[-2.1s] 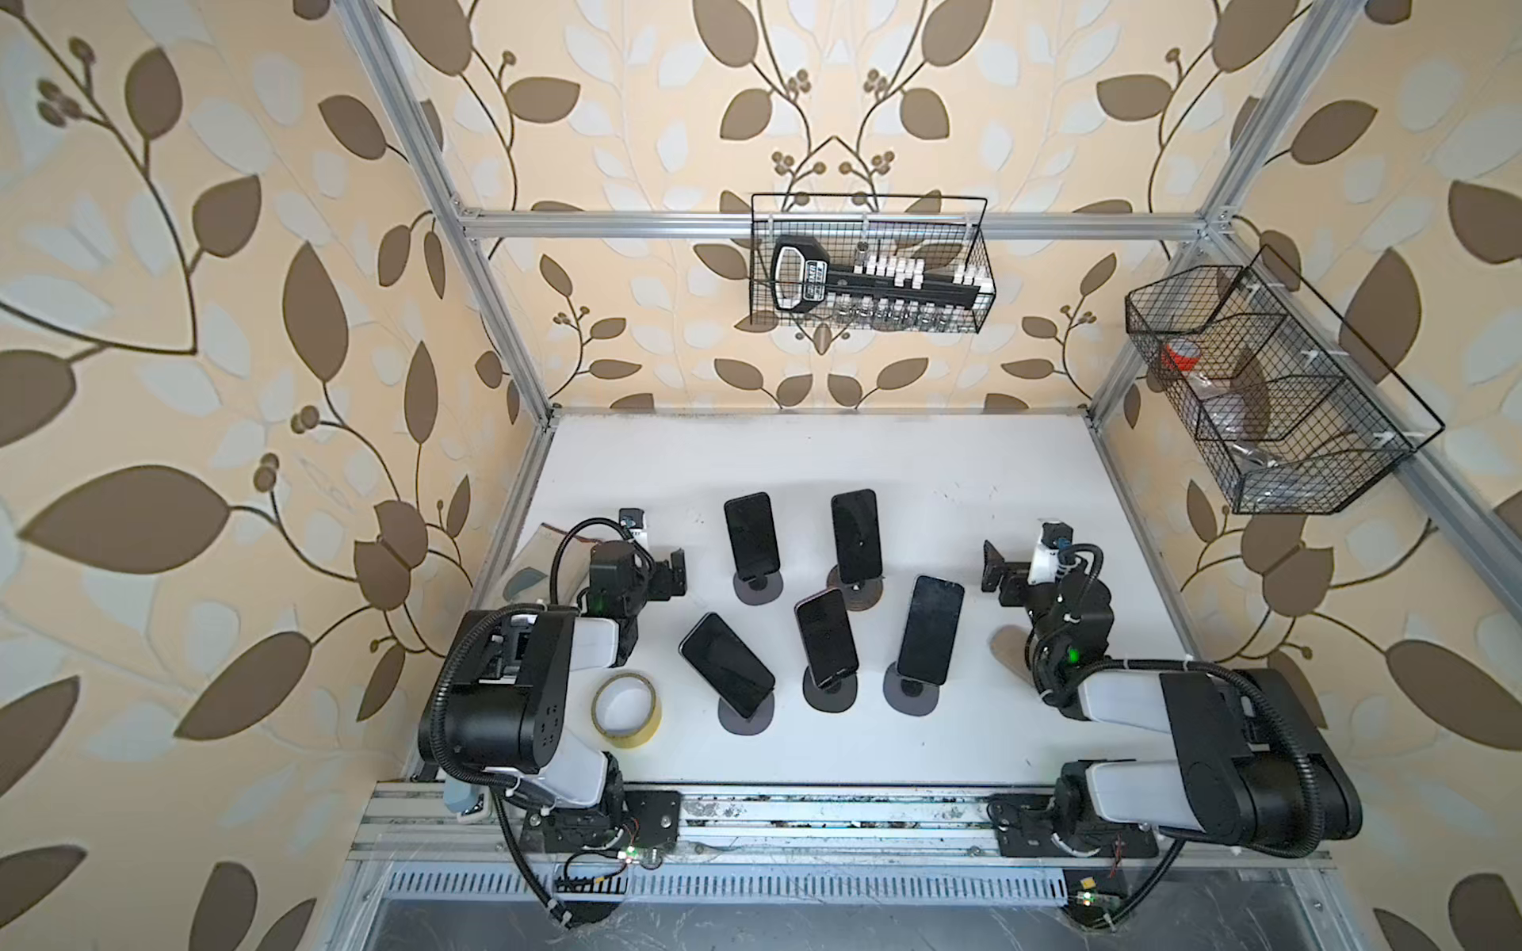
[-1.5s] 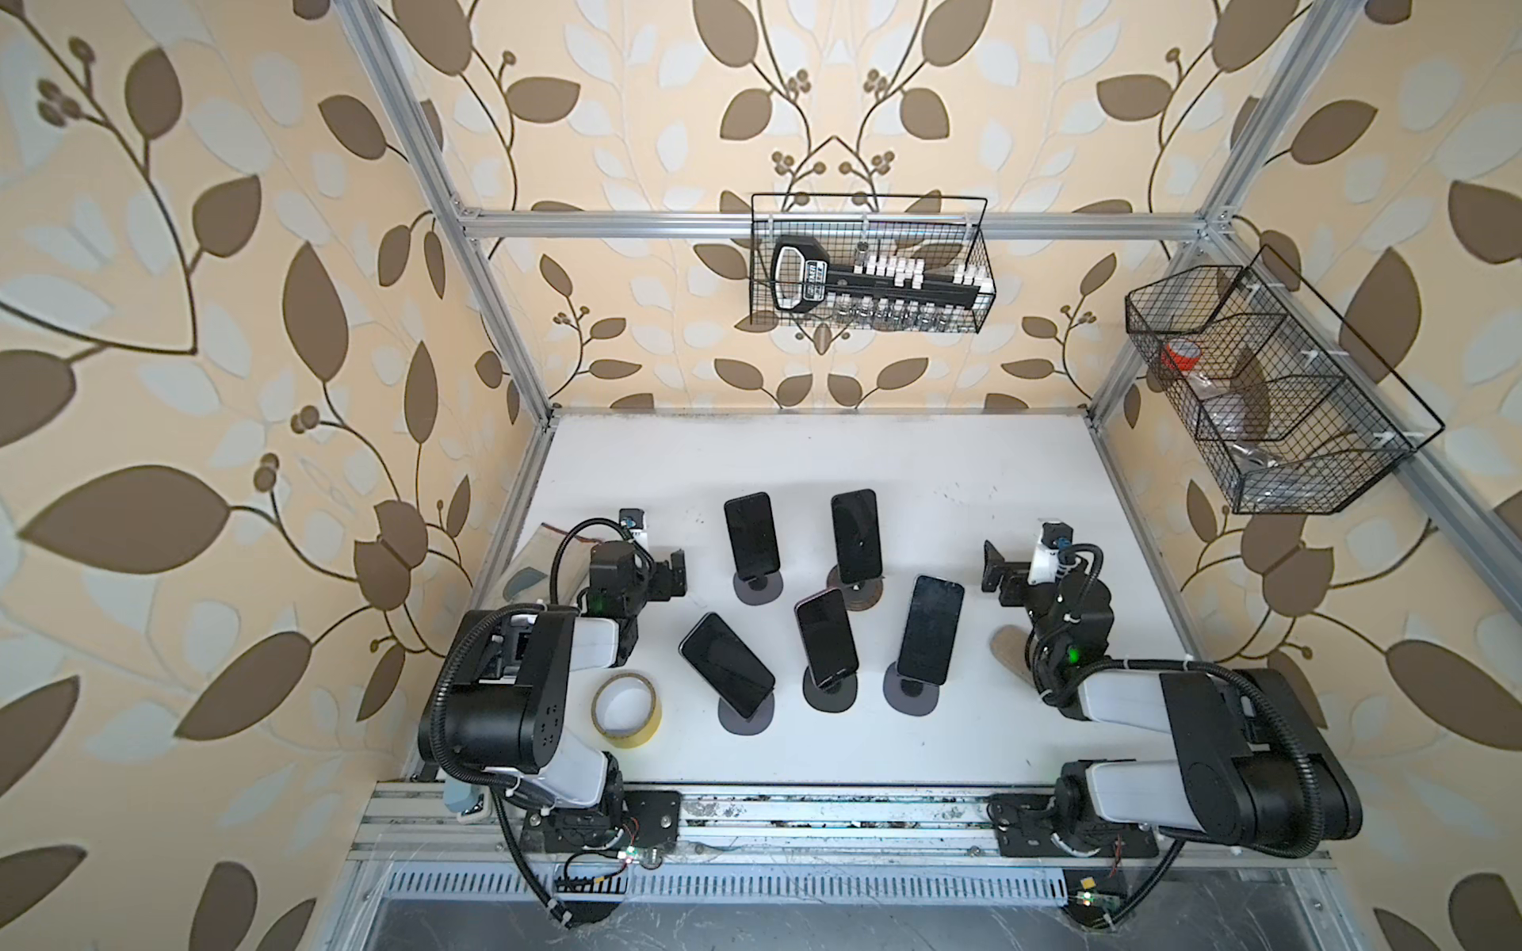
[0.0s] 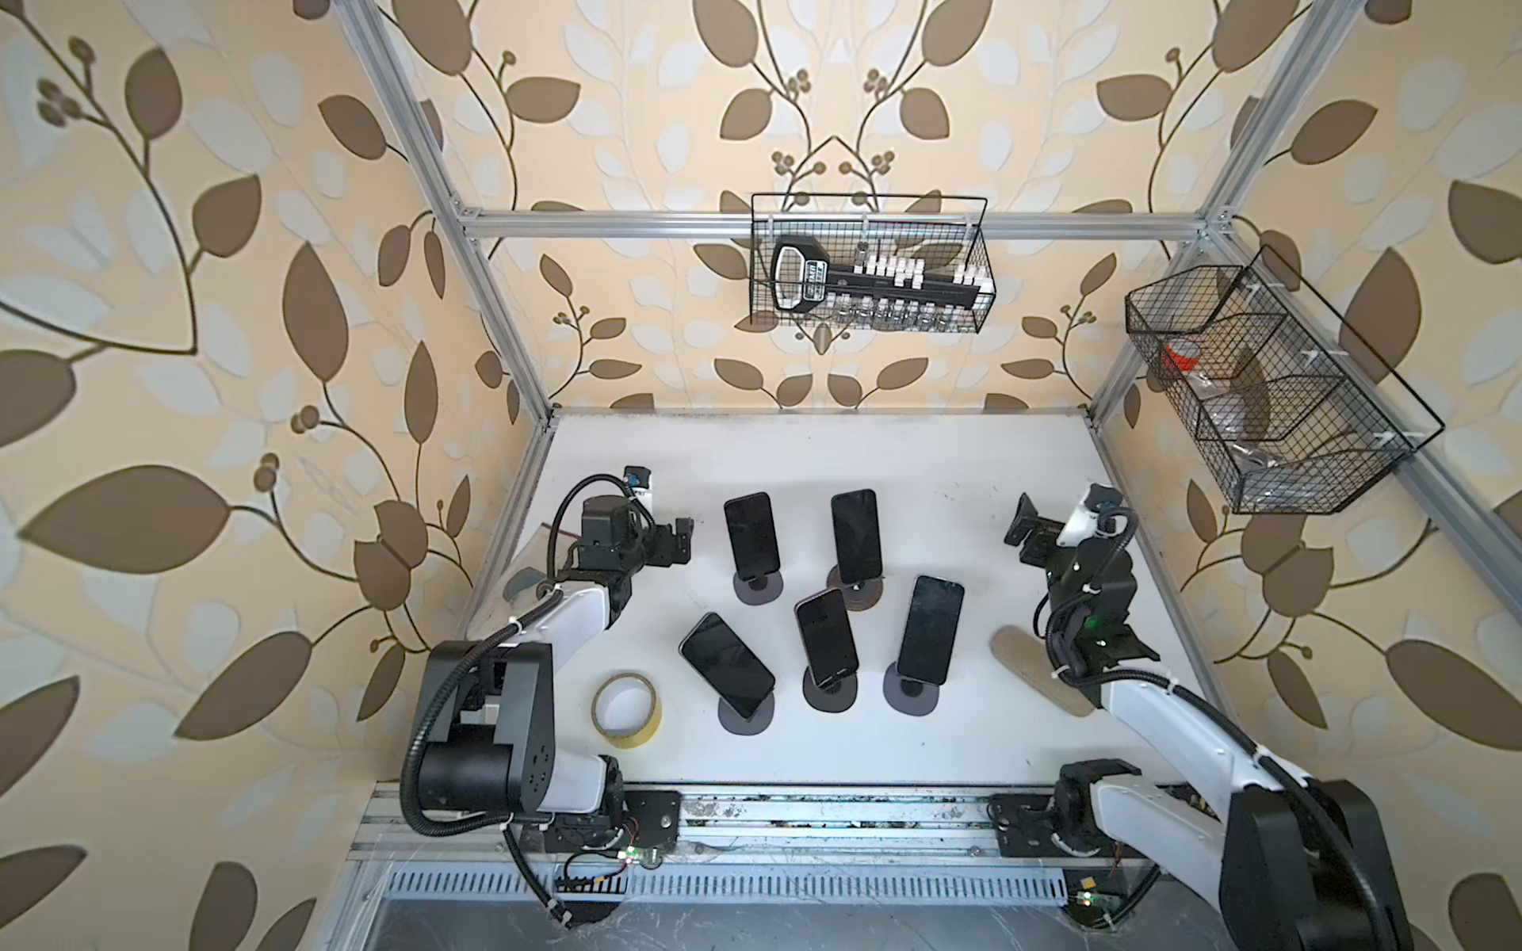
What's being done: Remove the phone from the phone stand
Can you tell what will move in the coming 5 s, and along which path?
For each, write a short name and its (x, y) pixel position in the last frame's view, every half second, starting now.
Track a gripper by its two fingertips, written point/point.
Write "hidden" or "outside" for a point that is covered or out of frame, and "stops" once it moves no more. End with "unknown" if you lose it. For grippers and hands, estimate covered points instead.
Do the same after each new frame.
robot's left gripper: (636, 520)/(691, 524) (620, 529)/(676, 538) (600, 547)/(656, 552) (597, 548)/(653, 552) (598, 553)/(654, 556) (602, 556)/(657, 559) stops
robot's right gripper: (1022, 499)/(1086, 515) (1031, 502)/(1088, 529) (946, 531)/(1009, 541) (979, 544)/(1045, 560) (933, 576)/(998, 582) (907, 578)/(969, 573) (772, 628)/(814, 574) (687, 661)/(724, 599) (678, 669)/(713, 608) stops

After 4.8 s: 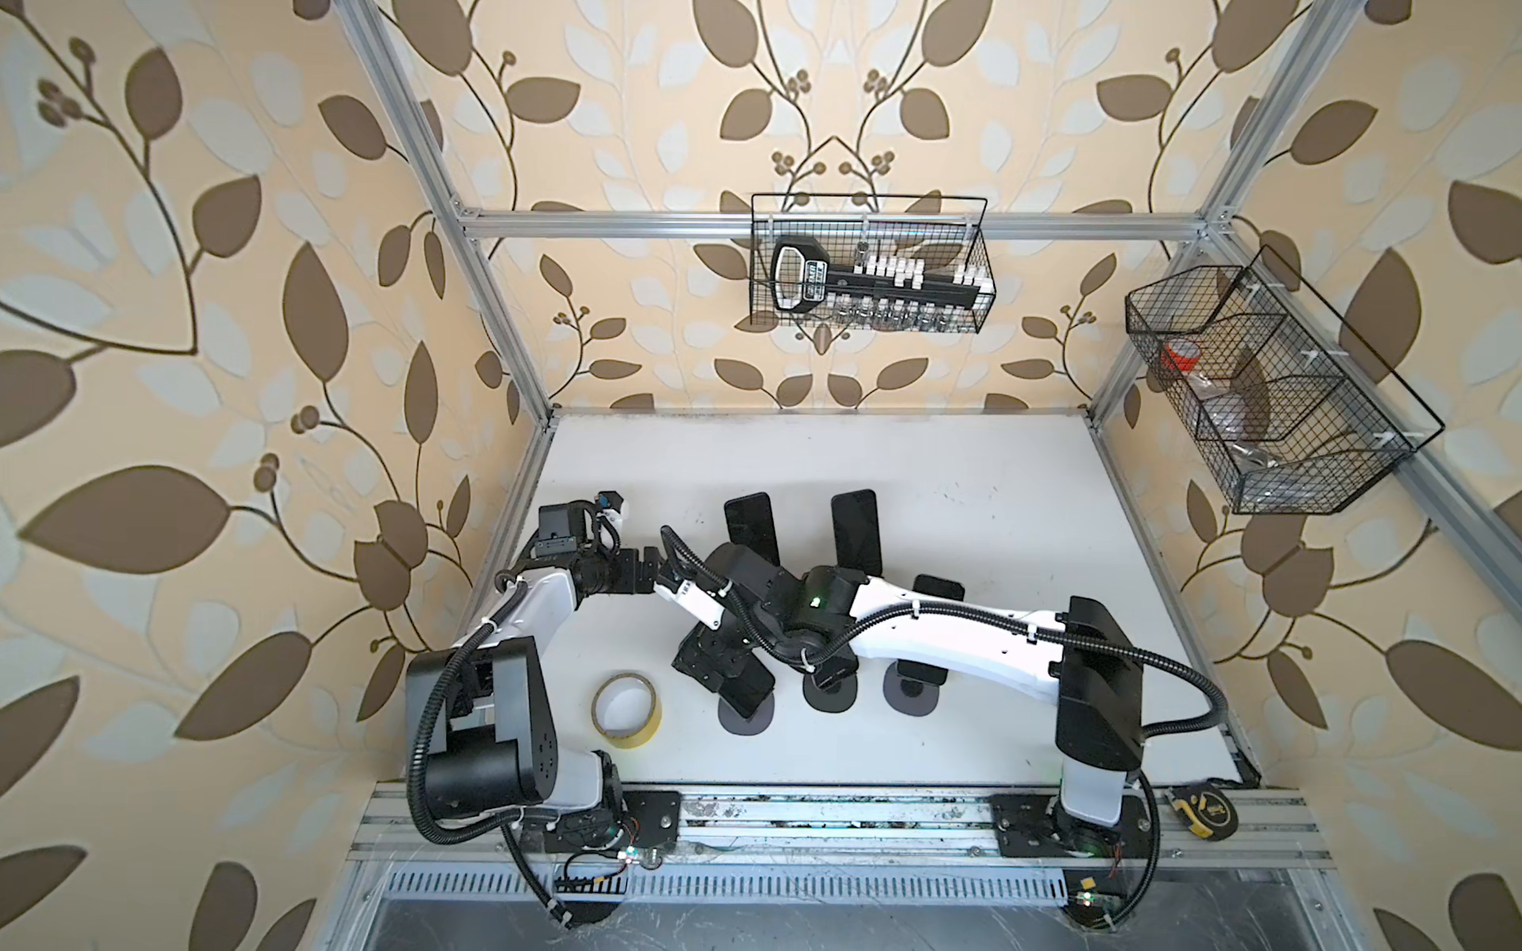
black smartphone: (728, 663) (728, 663) (728, 663) (728, 663) (730, 661) (732, 659) (736, 619) (796, 534) (893, 504) (958, 503) (965, 527)
robot's right gripper: (676, 666)/(713, 607) (681, 668)/(716, 612) (685, 673)/(717, 622) (688, 669)/(718, 623) (691, 666)/(718, 625) (694, 664)/(721, 624) (691, 618)/(722, 581) (751, 521)/(786, 497) (884, 451)/(924, 441) (933, 479)/(974, 477) (946, 503)/(986, 505)

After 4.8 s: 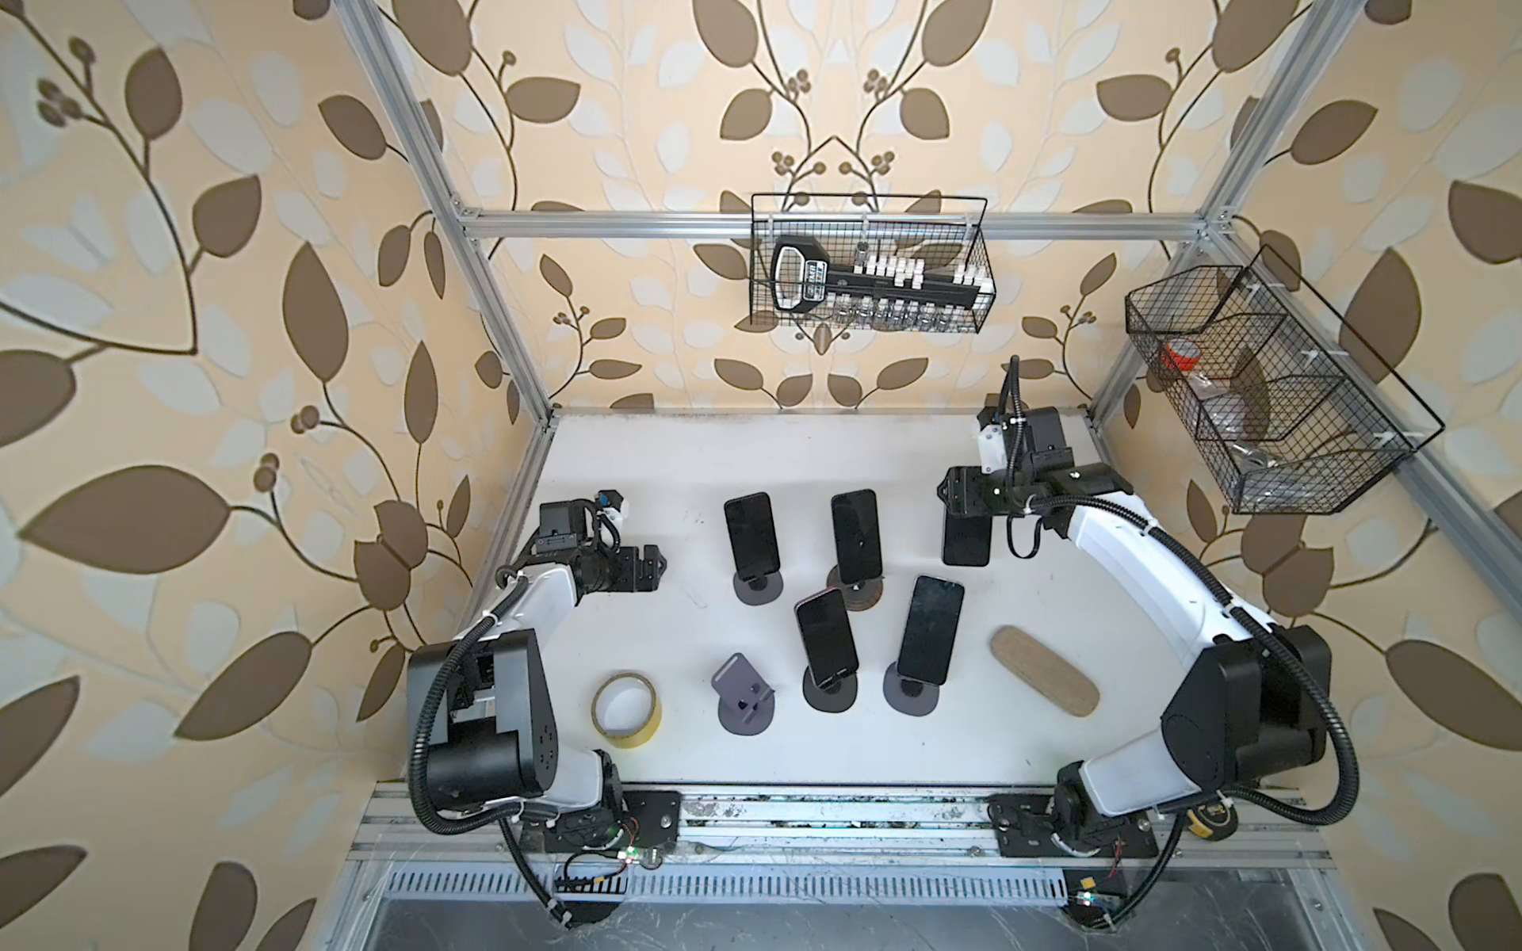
black smartphone: (966, 516) (964, 544) (962, 572) (961, 594) stops
robot's left gripper: (611, 564)/(664, 565) (611, 564)/(664, 564) (612, 568)/(665, 567) (615, 569)/(667, 567) (615, 570)/(667, 568) (616, 570)/(667, 568) (618, 571)/(669, 569) (618, 572)/(669, 570) (618, 572)/(669, 571) (614, 541)/(665, 555) (644, 584)/(680, 610)
robot's right gripper: (941, 491)/(981, 491) (944, 526)/(982, 529) (935, 567)/(973, 568) (931, 573)/(967, 574) (931, 570)/(968, 572) (931, 570)/(970, 572) (930, 570)/(972, 572) (930, 571)/(973, 572) (936, 533)/(983, 536) (925, 477)/(978, 473) (919, 488)/(971, 468)

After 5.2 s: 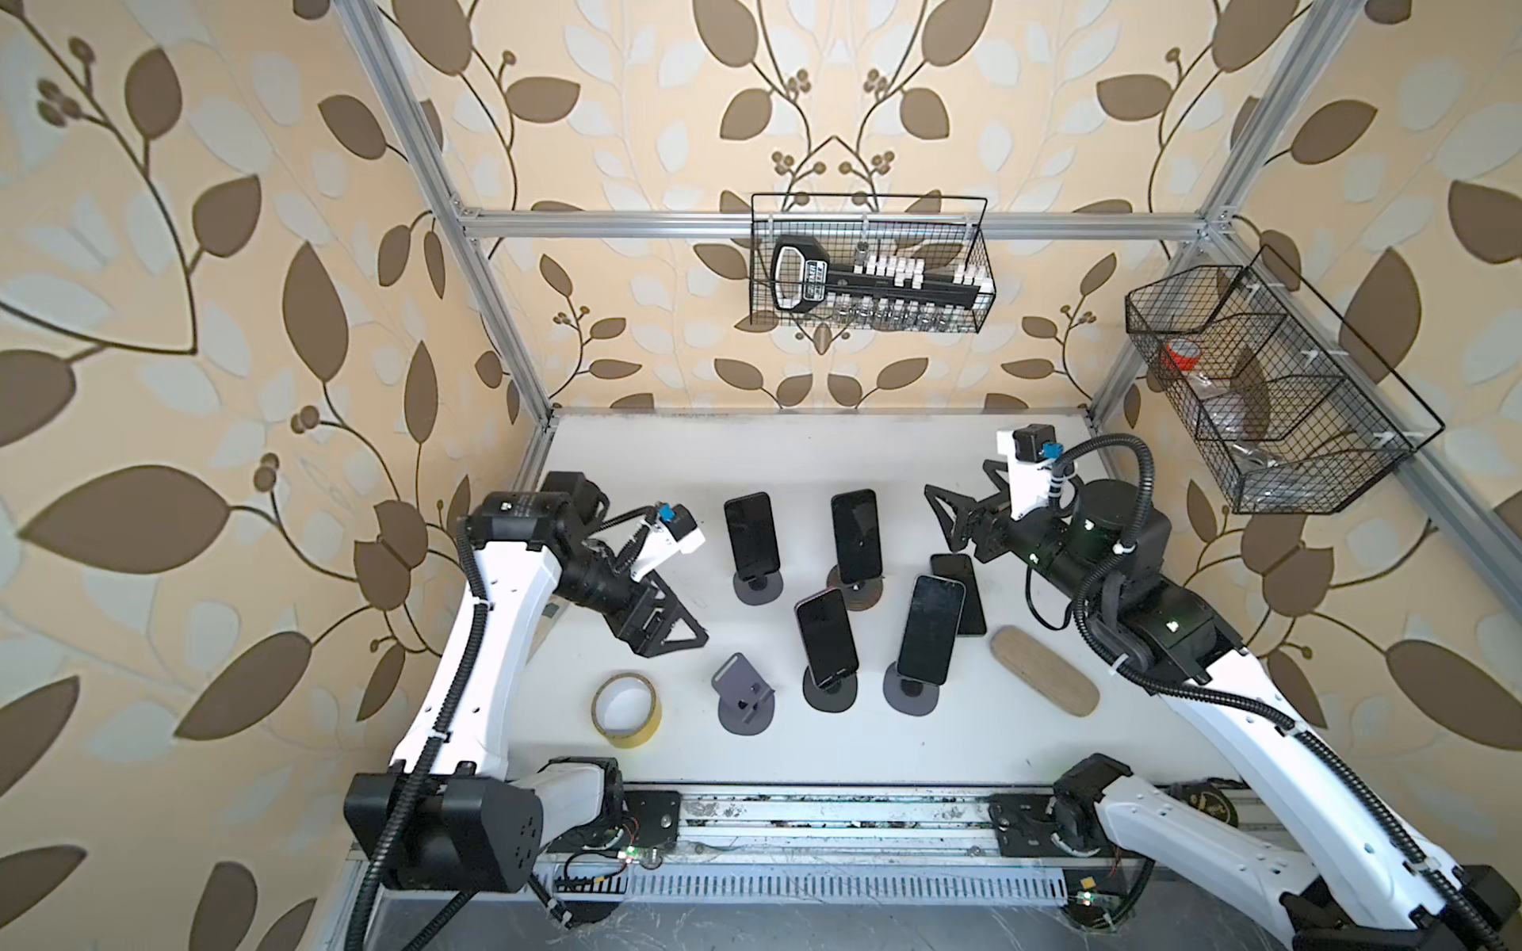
grey-purple phone stand: (744, 694) (744, 694) (743, 694) (739, 694) (734, 694) (698, 643) (647, 560) (614, 511) stops
robot's left gripper: (676, 605)/(704, 643) (709, 654)/(733, 695) (714, 666)/(735, 693) (726, 679)/(734, 690) (727, 687)/(729, 689) (702, 655)/(704, 657) (641, 557)/(643, 557) (615, 504)/(617, 504) (597, 485)/(599, 484) stops
robot's right gripper: (926, 490)/(979, 467) (942, 491)/(998, 469) (945, 497)/(1003, 474) (944, 504)/(1002, 480) (947, 505)/(1008, 481) (952, 504)/(1017, 481) (963, 502)/(1030, 480) stops

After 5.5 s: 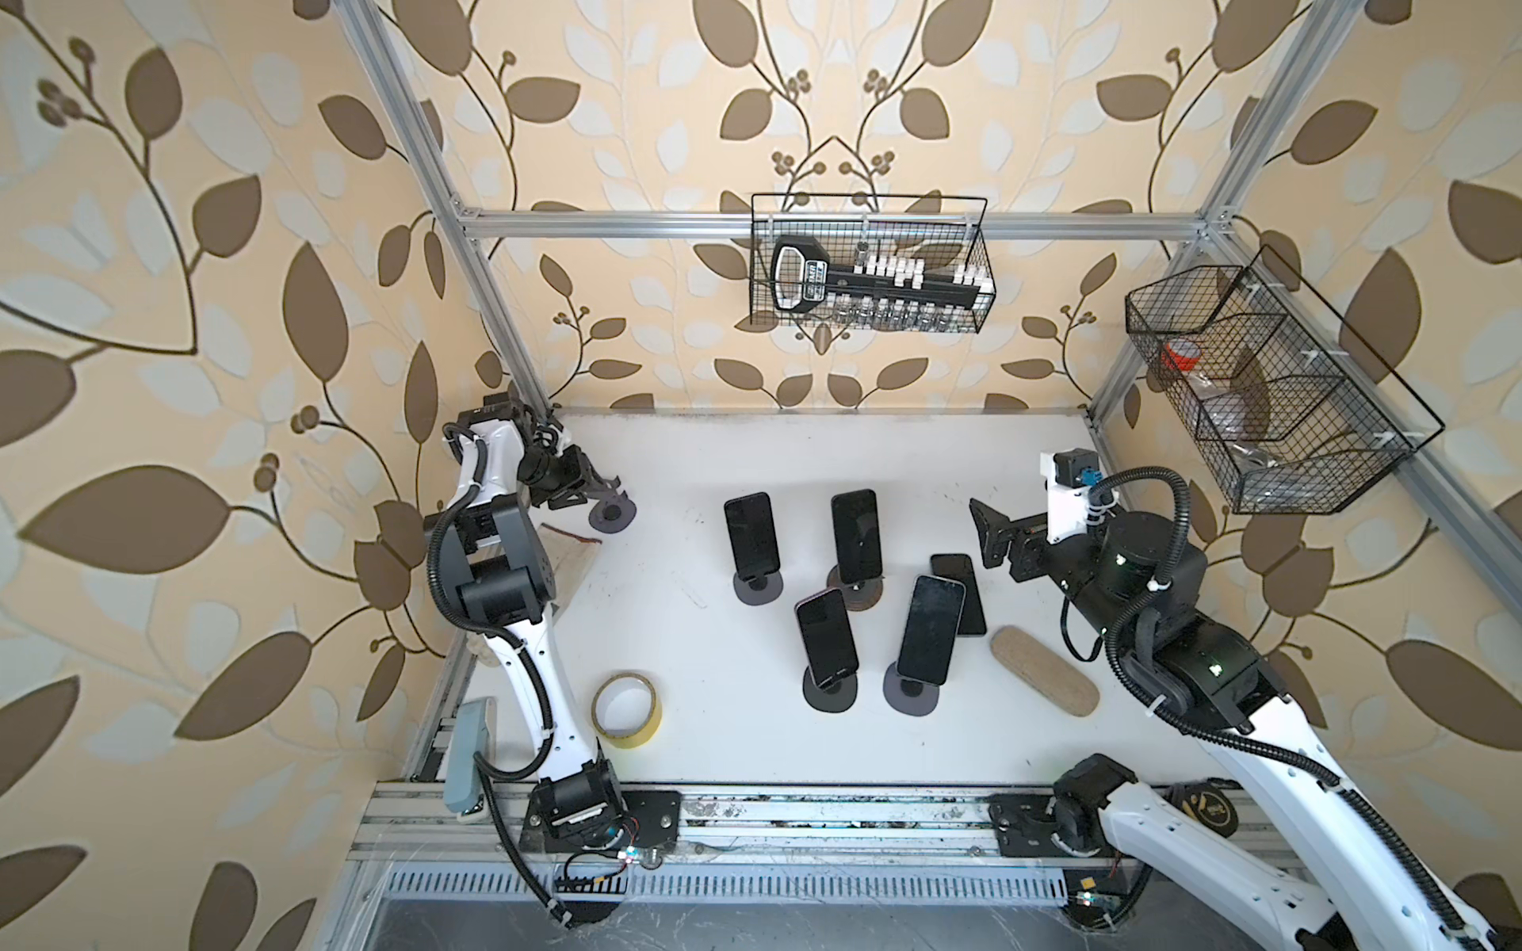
robot's left gripper: (587, 498)/(606, 486) (559, 499)/(599, 479) (592, 558)/(636, 546) (627, 566)/(673, 569) (617, 560)/(668, 563) (606, 556)/(660, 557) stops
robot's right gripper: (971, 503)/(1041, 485) (963, 511)/(1033, 502) (928, 530)/(993, 518) (930, 548)/(996, 554) (917, 561)/(981, 576) (909, 570)/(975, 583) (910, 575)/(971, 589) (911, 587)/(961, 599) stops

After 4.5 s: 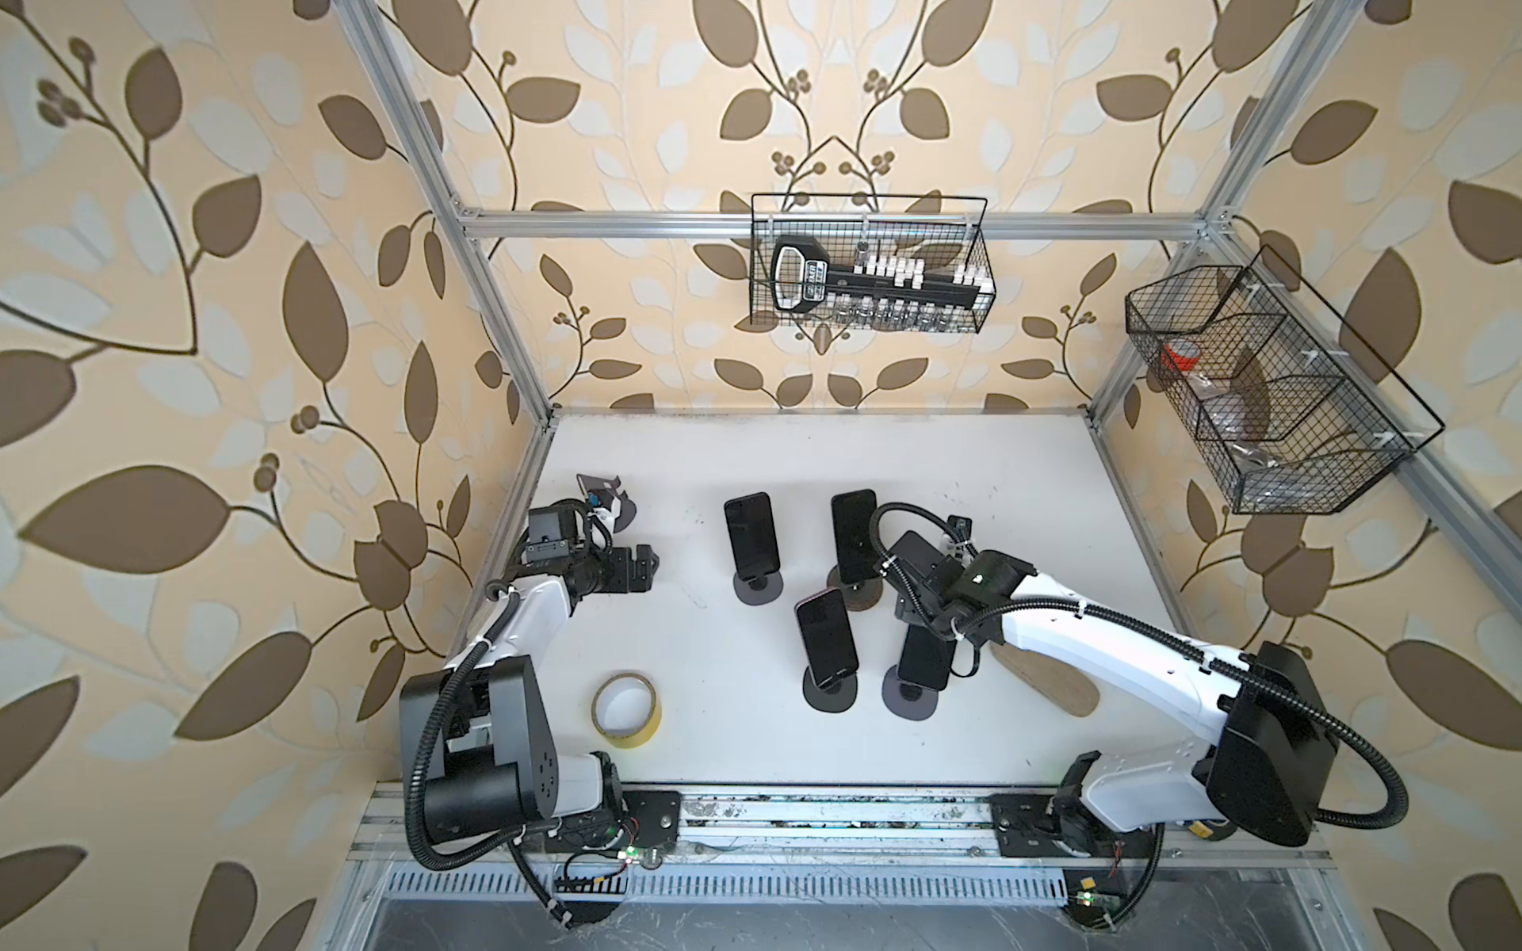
black smartphone with blue edge: (930, 635) (935, 633) (948, 623) (984, 599) (1025, 554) (1009, 530) (992, 513) (972, 493) (955, 506) stops
robot's right gripper: (913, 597)/(964, 609) (915, 597)/(963, 608) (919, 592)/(967, 599) (966, 565)/(1015, 575) (1008, 514)/(1059, 525) (982, 502)/(1028, 505) (970, 489)/(1012, 489) (949, 469)/(988, 468) (929, 484)/(966, 484) stops

